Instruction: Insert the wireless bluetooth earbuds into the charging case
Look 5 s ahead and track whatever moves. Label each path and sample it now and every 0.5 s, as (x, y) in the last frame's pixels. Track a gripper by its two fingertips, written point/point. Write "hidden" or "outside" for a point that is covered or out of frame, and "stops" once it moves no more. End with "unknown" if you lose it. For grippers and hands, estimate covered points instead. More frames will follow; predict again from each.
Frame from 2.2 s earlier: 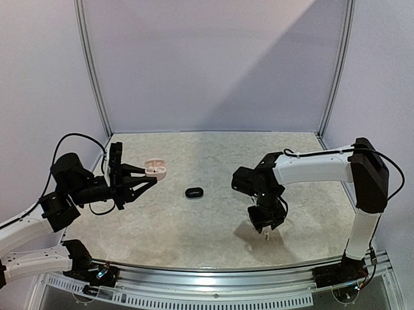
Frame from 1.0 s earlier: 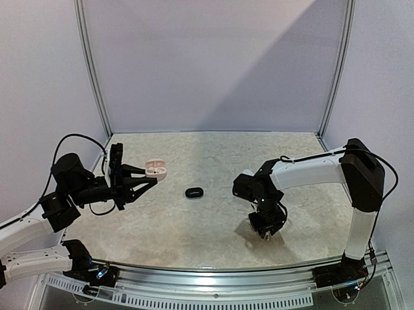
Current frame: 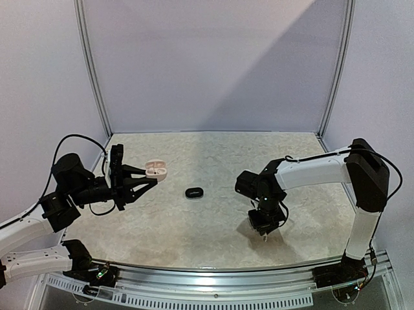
pink earbud: (265, 237) (233, 234) (227, 233) (232, 232) (233, 232) hidden hidden hidden (239, 236) stops
robot's right gripper: (262, 233)/(266, 232) (229, 231)/(232, 230) (220, 229)/(228, 227) (230, 227)/(238, 225) (233, 227)/(238, 225) (228, 228)/(228, 228) (230, 234)/(230, 234) (236, 236)/(236, 236) (235, 230)/(239, 228) (236, 222)/(252, 221) (238, 231)/(249, 231)

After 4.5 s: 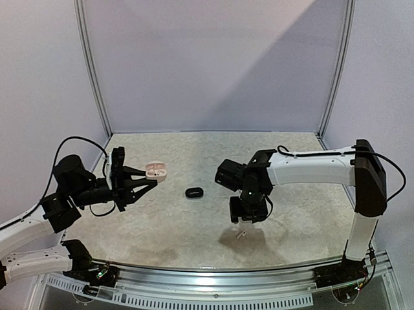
pink charging case: (156, 172) (155, 172) (155, 172) (154, 171) (154, 171) (154, 171) (151, 164) (139, 142) stops
pink earbud: (241, 235) (241, 235) (243, 236) (246, 237) (245, 236) (248, 238) (208, 186) (145, 124) (134, 132) (138, 139) (140, 141)
robot's left gripper: (155, 176)/(156, 181) (153, 175)/(155, 181) (153, 175)/(155, 181) (153, 175)/(155, 180) (153, 174)/(154, 180) (153, 174)/(154, 180) (151, 169)/(152, 175) (139, 144)/(141, 150) stops
robot's right gripper: (236, 222)/(252, 221) (238, 231)/(249, 231) (241, 236)/(252, 234) (241, 235)/(252, 232) (240, 233)/(247, 231) (246, 234)/(249, 233) (208, 191)/(211, 190) (141, 108)/(143, 107) (133, 127)/(135, 125) (138, 130)/(140, 128) (139, 137)/(146, 130)

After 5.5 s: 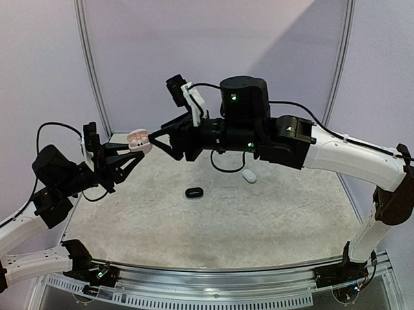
pink charging case: (140, 141) (147, 157) (146, 159) (147, 160) (148, 162) (150, 162) (152, 162) (152, 163) (151, 161) (155, 162) (193, 173)
pink earbud: (144, 141) (152, 158) (151, 161) (153, 161) hidden hidden hidden hidden hidden hidden hidden
robot's left gripper: (141, 146)/(142, 152) (146, 159)/(148, 166) (146, 160)/(148, 168) (146, 161)/(148, 169) (147, 165)/(148, 172) (150, 164)/(151, 171) (153, 165)/(154, 170) (151, 164)/(152, 170) (151, 164)/(151, 170) (150, 156)/(153, 176) (140, 160)/(153, 175)
robot's right gripper: (151, 136)/(163, 127) (151, 125)/(156, 123) (156, 161)/(159, 159) (160, 157)/(168, 148) (148, 170)/(154, 143) (143, 174)/(146, 152) (148, 176)/(153, 154) (152, 169)/(156, 155) (154, 169)/(157, 161) (155, 168)/(157, 162) (198, 176)/(201, 176)

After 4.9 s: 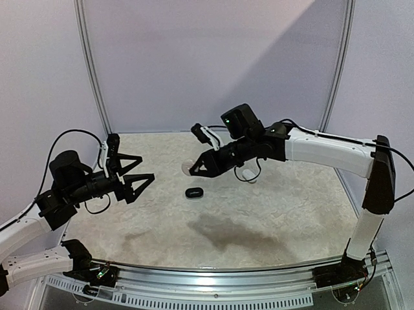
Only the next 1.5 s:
pink charging case: (190, 168) (216, 206) (221, 205) (221, 205)
robot's left gripper: (141, 159)/(153, 176) (136, 164)/(151, 177) (127, 160)/(144, 170) (88, 160)/(110, 159)
robot's right gripper: (192, 173)/(195, 171) (217, 206)/(221, 207) (223, 190)/(245, 192) (309, 151)/(330, 159)

